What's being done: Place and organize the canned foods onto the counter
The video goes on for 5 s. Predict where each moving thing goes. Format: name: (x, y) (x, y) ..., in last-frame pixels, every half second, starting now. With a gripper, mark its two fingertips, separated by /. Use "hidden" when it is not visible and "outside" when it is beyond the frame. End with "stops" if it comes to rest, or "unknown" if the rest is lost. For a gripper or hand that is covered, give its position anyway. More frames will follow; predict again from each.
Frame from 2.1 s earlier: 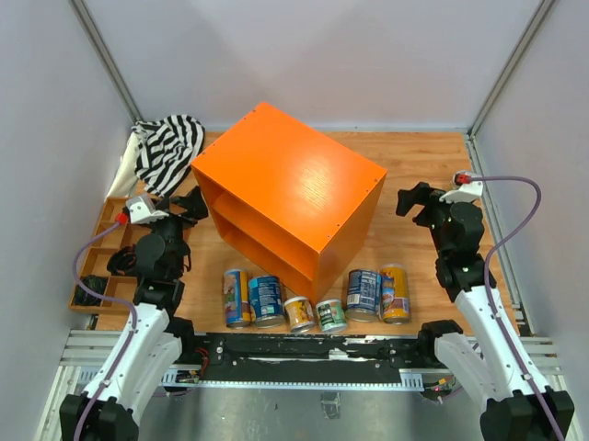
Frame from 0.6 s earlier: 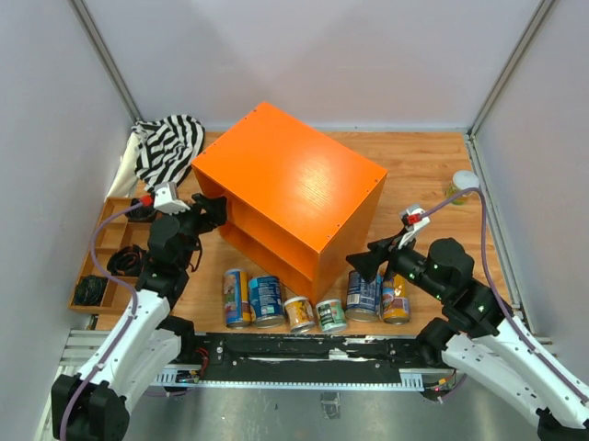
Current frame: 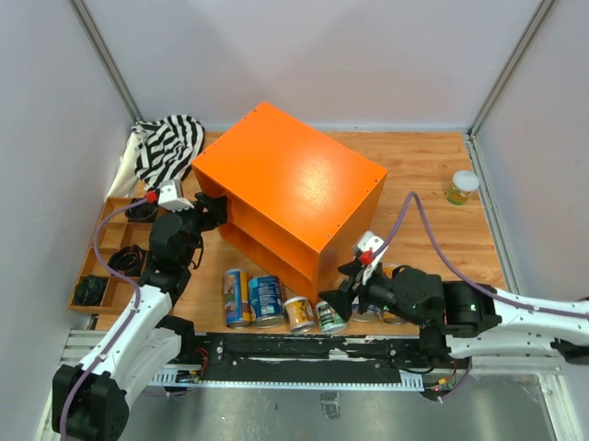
orange shelf cabinet: (289, 199) (289, 199) (289, 197) (293, 181) (301, 160) (311, 150) (318, 139) (318, 134) stops
robot's left gripper: (204, 201)/(224, 196) (204, 200)/(224, 196) (206, 198)/(222, 194) (215, 188)/(227, 185) (227, 168)/(238, 166) (242, 169)/(251, 168) (251, 169)/(260, 169) (252, 168)/(262, 168) (242, 163)/(263, 162) (236, 181)/(259, 179) (236, 201)/(258, 198)
robot's right gripper: (319, 293)/(336, 269) (307, 280)/(335, 259) (314, 258)/(335, 246) (327, 230)/(343, 223) (342, 196)/(355, 193) (360, 180)/(373, 178) (367, 159)/(382, 158) (359, 152)/(382, 150) (359, 157)/(394, 155) (359, 199)/(392, 195) (355, 216)/(384, 214)

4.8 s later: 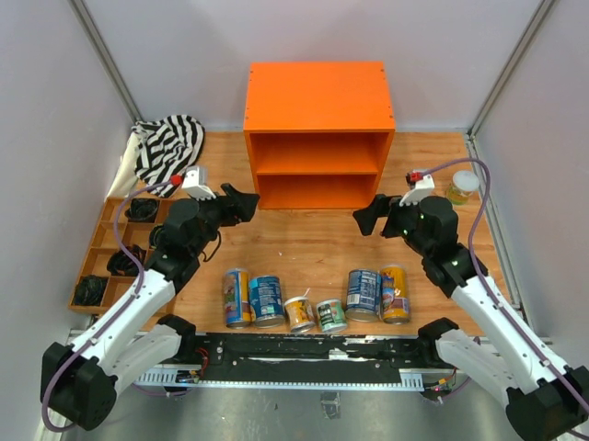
large dark blue can: (363, 295) (363, 295) (363, 295) (363, 295) (363, 295) (363, 295) (363, 295) (363, 295) (361, 293) (356, 287) (350, 274)
robot's left gripper: (235, 198)/(258, 195) (239, 213)/(259, 208) (240, 216)/(259, 210) (239, 216)/(258, 211) (239, 218)/(259, 212) stops
robot's right gripper: (354, 213)/(383, 210) (353, 236)/(384, 237) (358, 247)/(391, 251) (353, 257)/(387, 260) (351, 265)/(387, 269) (350, 271)/(385, 277) (347, 276)/(382, 283) (346, 282)/(380, 287) (345, 283)/(376, 286) (335, 279)/(365, 276) (329, 268)/(359, 261)

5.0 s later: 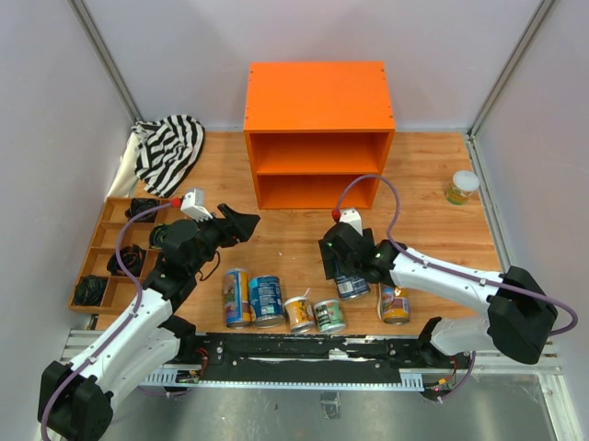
large dark blue can: (350, 273) (352, 262) (353, 253) (354, 245) (352, 230) (342, 176) (356, 120) (364, 84) (367, 68) (367, 59) (365, 55)
robot's left gripper: (238, 220)/(258, 216) (238, 220)/(257, 216) (238, 220)/(257, 215) (236, 221)/(256, 216) (236, 221)/(255, 216) (236, 223)/(255, 218) (236, 223)/(255, 218) (235, 222)/(255, 217) (238, 220)/(258, 215) (244, 215)/(263, 212) (246, 211)/(265, 209)
robot's right gripper: (329, 267)/(358, 260) (333, 257)/(362, 248) (335, 252)/(364, 241) (338, 243)/(368, 230) (336, 230)/(367, 213) (322, 177)/(357, 157) (338, 114)/(377, 100) (348, 73)/(386, 66) (349, 57)/(383, 54) (354, 48)/(387, 46) (351, 44)/(384, 41)

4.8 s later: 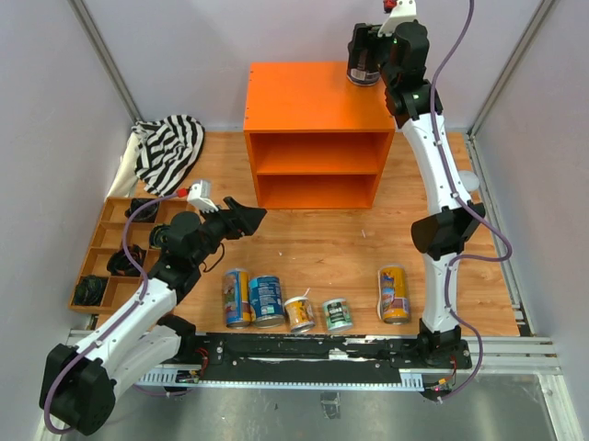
robot's left gripper: (246, 212)/(265, 209) (246, 211)/(266, 209) (244, 210)/(265, 208) (240, 211)/(262, 208) (233, 217)/(255, 214) (225, 232)/(246, 226) (221, 241)/(242, 233) (219, 241)/(238, 234) (215, 242)/(233, 235) stops
robot's right gripper: (352, 45)/(385, 42) (351, 43)/(383, 40) (349, 44)/(385, 41) (350, 46)/(387, 42) (341, 69)/(383, 61) (301, 196)/(339, 177) (283, 259)/(316, 246) (261, 273)/(296, 268) (248, 287)/(283, 282) (251, 292)/(285, 286) (250, 292)/(284, 287)

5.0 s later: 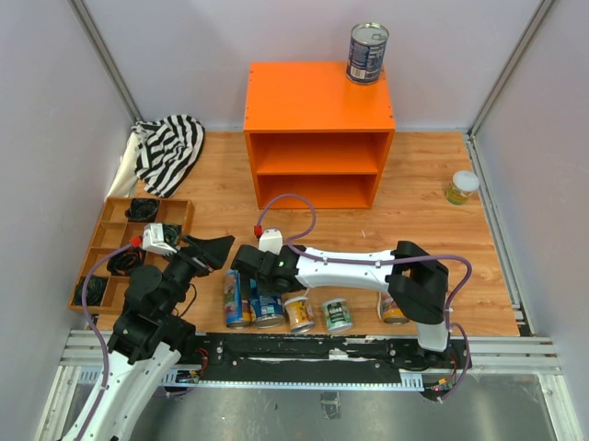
large bright blue can: (266, 300) (267, 300) (267, 297) (270, 293) (278, 286) (280, 276) (282, 265) (287, 255) (295, 241) (306, 207) (317, 173)
robot's right gripper: (250, 292)/(284, 287) (252, 290)/(283, 287) (252, 289)/(283, 286) (253, 285)/(283, 279) (260, 283)/(288, 270) (257, 276)/(283, 260) (263, 266)/(290, 250) (274, 249)/(302, 230) (279, 247)/(306, 222) (285, 210)/(317, 182) (290, 184)/(327, 157)

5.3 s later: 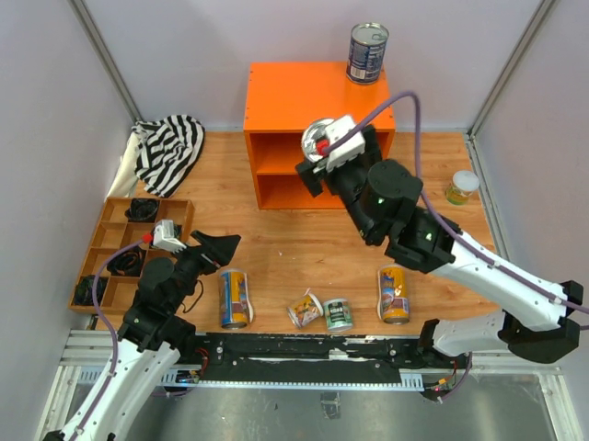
large bright blue can: (325, 151) (351, 119) (356, 95) (359, 87) (363, 86) (366, 85) stops
robot's right gripper: (307, 154)/(347, 132) (340, 110)/(380, 100) (342, 85)/(380, 80) (349, 77)/(387, 74) (354, 79)/(391, 75) (359, 77)/(395, 74) (356, 76)/(391, 72) (358, 62)/(399, 58) (359, 97)/(401, 91) (369, 179)/(409, 174) (374, 243)/(410, 241)

